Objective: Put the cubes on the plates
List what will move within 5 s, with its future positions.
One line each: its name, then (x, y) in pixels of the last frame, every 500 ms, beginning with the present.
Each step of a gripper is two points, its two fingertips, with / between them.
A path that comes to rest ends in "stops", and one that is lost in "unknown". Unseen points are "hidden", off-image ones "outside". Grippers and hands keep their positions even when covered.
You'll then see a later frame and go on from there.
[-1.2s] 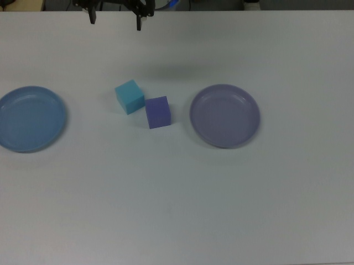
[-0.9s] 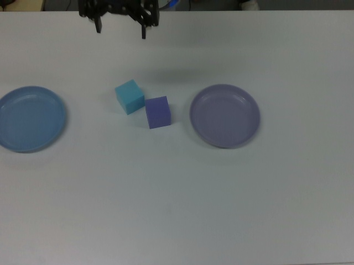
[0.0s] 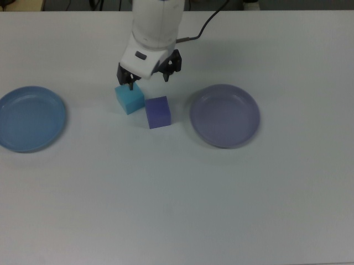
purple cube: (158, 113) (158, 113) (158, 114) (178, 114) (210, 114) (215, 119) stops
gripper: (132, 87)/(164, 79) (142, 113)/(171, 105) (145, 114)/(168, 109) (162, 112)/(182, 110) (212, 106)/(231, 105) (206, 107)/(238, 106) (166, 100)/(199, 97) (111, 90)/(144, 80) (105, 87)/(132, 72) (109, 87)/(135, 71) (112, 97)/(137, 84)

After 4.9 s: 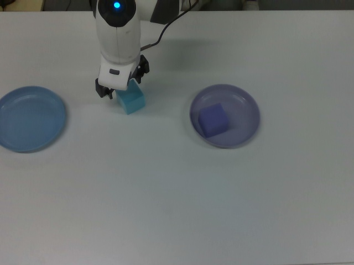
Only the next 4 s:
light blue cube: (131, 97) (124, 97) (84, 90) (30, 96) (24, 117) (29, 127) stops
gripper: (111, 96)/(137, 82) (117, 97)/(135, 89) (66, 80)/(87, 76) (21, 92)/(41, 92) (8, 104)/(36, 104) (10, 73)/(48, 72) (85, 36)/(125, 45) (105, 38)/(145, 44) (108, 35)/(149, 40)

